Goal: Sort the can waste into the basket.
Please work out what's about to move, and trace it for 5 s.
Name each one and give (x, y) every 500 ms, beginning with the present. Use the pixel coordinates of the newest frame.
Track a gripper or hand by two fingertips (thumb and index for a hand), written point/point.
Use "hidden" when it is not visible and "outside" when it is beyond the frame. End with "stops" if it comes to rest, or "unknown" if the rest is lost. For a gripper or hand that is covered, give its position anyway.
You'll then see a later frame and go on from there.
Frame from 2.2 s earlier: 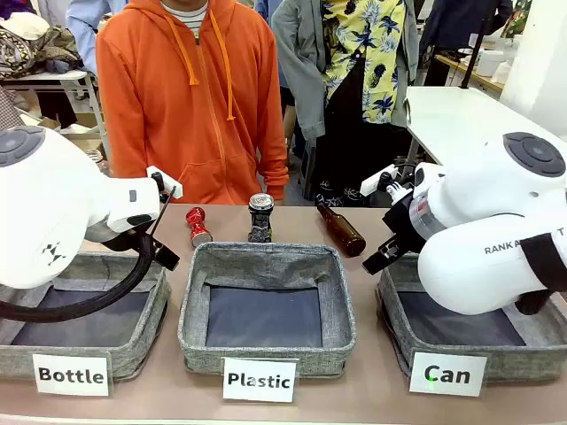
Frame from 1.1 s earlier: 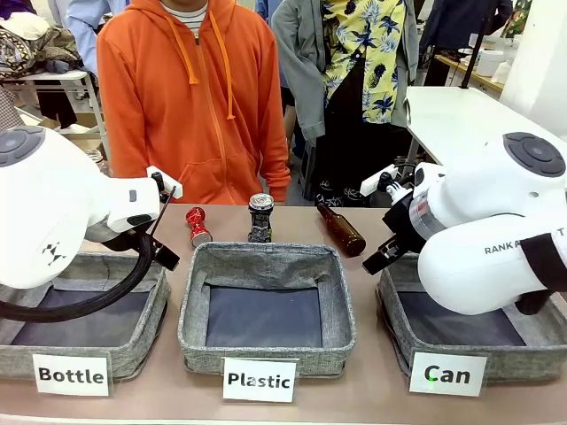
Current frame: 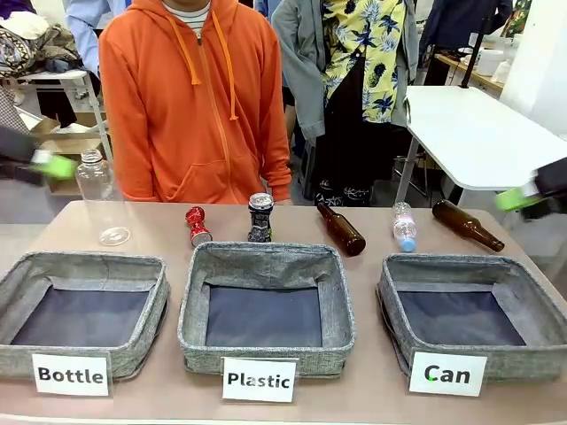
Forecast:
brown glass bottle: (342, 230) (342, 230) (343, 230) (325, 218) (218, 159) (184, 156) (161, 189) (117, 296) (120, 323) stops
hand on the left: outside outside (194, 176)/(197, 186) (194, 182)/(197, 192) (192, 139)/(201, 172) (187, 139)/(196, 174) (174, 178)/(169, 205) (136, 299)/(87, 313) (143, 289)/(110, 306) (157, 238)/(148, 254) (182, 210)/(177, 223)
hand on the right: outside (338, 184)/(353, 183) (325, 232)/(360, 229) (312, 220)/(341, 220) (219, 149)/(231, 164) (197, 147)/(211, 168) (209, 167)/(226, 188) (270, 197)/(275, 205) (276, 199)/(280, 206) (288, 201)/(293, 206) (339, 191)/(346, 195)
robot's left gripper: (75, 173)/(53, 179) outside outside outside outside (40, 168)/(20, 197) outside outside outside outside outside
robot's right gripper: (517, 216)/(496, 204) outside outside stops

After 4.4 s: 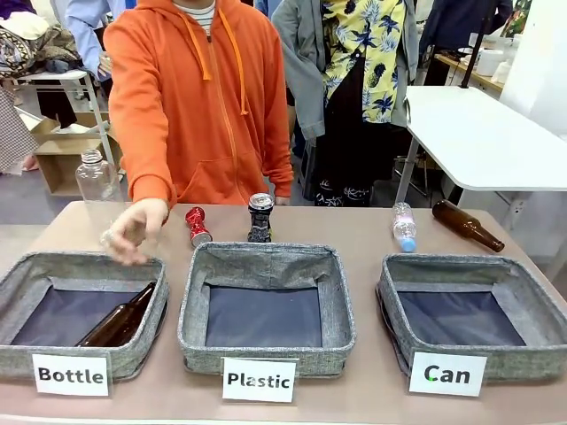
brown glass bottle: (465, 225) (465, 225) (465, 225) (465, 225) (452, 212) (419, 180) (386, 149) (250, 141) (174, 124) (77, 195) (35, 272)
hand on the left: (152, 243)/(142, 260) (177, 216)/(171, 229) (202, 188)/(201, 198) (215, 173)/(217, 181) (211, 175)/(213, 182) (210, 170)/(212, 177) (208, 166)/(211, 172) (191, 144)/(202, 169) (162, 120)/(184, 148) (92, 176)/(71, 205) (52, 243)/(5, 274)
hand on the right: (277, 203)/(283, 208) (329, 193)/(335, 197) (380, 184)/(388, 186) (428, 200)/(447, 197) (439, 219)/(472, 210) (404, 184)/(437, 176) (369, 150)/(401, 142) (245, 133)/(253, 145) (187, 124)/(189, 146) (204, 149)/(200, 170) outside
robot's left gripper: outside outside (65, 164)/(46, 182) (154, 178)/(131, 178) (148, 180)/(127, 178) (210, 187)/(203, 164) (222, 227)/(220, 211) (158, 182)/(166, 164) outside outside outside

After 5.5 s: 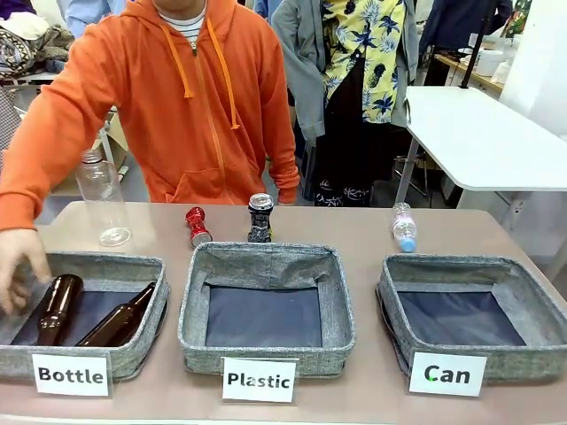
large clear plastic bottle: (103, 198) (103, 198) (104, 199) (115, 180) (131, 147) (185, 166) (226, 288) (221, 306) stops
hand on the left: (46, 279)/(11, 311) (48, 188)/(41, 209) (96, 158)/(71, 170) (126, 141)/(95, 153) (130, 102)/(115, 121) (188, 119)/(162, 132) (247, 266)/(207, 307) (229, 277)/(184, 310) (217, 230)/(191, 252) (205, 183)/(198, 194) (201, 164)/(202, 171)
hand on the right: outside outside outside outside outside outside (268, 200)/(274, 207) (273, 200)/(279, 206) (297, 198)/(304, 201) (320, 196)/(329, 197) (363, 205)/(383, 203)
robot's left gripper: outside outside outside (62, 162)/(51, 158) outside outside outside outside outside outside (144, 184)/(133, 173)

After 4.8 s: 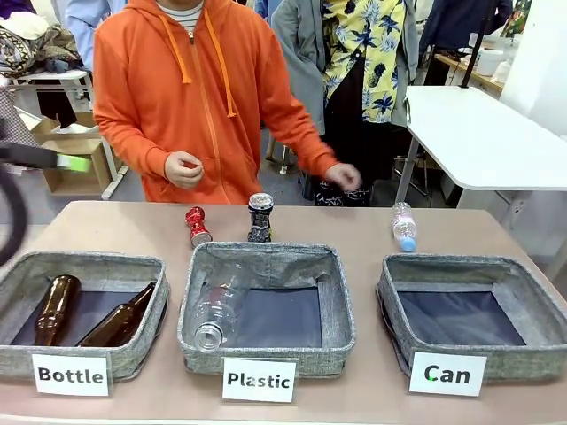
small plastic bottle with blue cap: (404, 227) (404, 227) (396, 220) (358, 194) (310, 262) (270, 316) (266, 316) stops
hand on the left: (200, 163)/(202, 170) (202, 166)/(203, 174) (205, 166)/(206, 174) (203, 167)/(206, 175) (203, 172)/(206, 179) (205, 173)/(207, 180) (212, 163)/(214, 169) (215, 159)/(217, 166) outside outside outside
hand on the right: (346, 187)/(357, 187) (388, 233)/(422, 228) (381, 224)/(412, 220) (338, 200)/(380, 200) (311, 248)/(354, 258) (294, 276)/(336, 293) (318, 223)/(352, 238) (366, 197)/(387, 199) (299, 208)/(308, 212) outside outside
robot's left gripper: (85, 167)/(74, 165) (175, 197)/(163, 183) (180, 197)/(168, 183) (200, 186)/(197, 170) (28, 199)/(44, 172) (45, 208)/(60, 181) (148, 188)/(152, 168) (245, 217)/(239, 195) (246, 216)/(240, 193) (249, 213)/(244, 193) (249, 225)/(247, 207)

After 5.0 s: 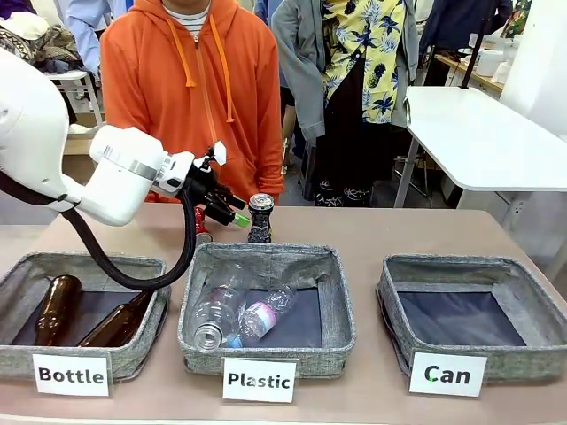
crushed black soda can: (260, 220) (260, 220) (260, 220) (254, 216) (229, 193) (165, 191) (121, 210) (182, 209) (336, 199) (434, 204) (448, 232)
robot's left gripper: (249, 225)/(247, 207) (265, 226)/(265, 209) (274, 223)/(275, 218) (275, 221)/(276, 221) (264, 200)/(264, 198) (205, 192)/(205, 191) (138, 240)/(138, 240) (159, 224)/(159, 224) (369, 179)/(369, 179) (470, 252)/(470, 252) (476, 266)/(476, 266)

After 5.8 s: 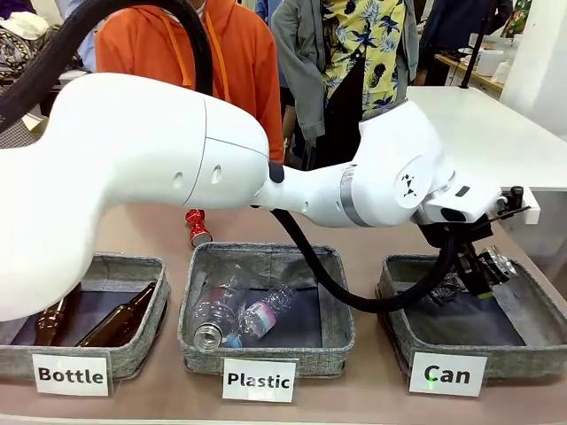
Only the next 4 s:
crushed black soda can: (471, 277) (479, 291) (487, 304) (495, 318) (503, 331) (506, 336) stops
robot's left gripper: (489, 297)/(484, 283) (493, 285)/(481, 254) (466, 257)/(451, 226) (405, 241)/(388, 214) (405, 241)/(388, 214) (396, 236)/(375, 214) (356, 174)/(350, 176) (254, 154)/(250, 181) (117, 162)/(133, 199)
robot's right gripper: outside outside outside outside (529, 202)/(522, 155) (532, 204)/(524, 157) (508, 232)/(506, 191) (465, 227)/(473, 190) (396, 236)/(407, 195)

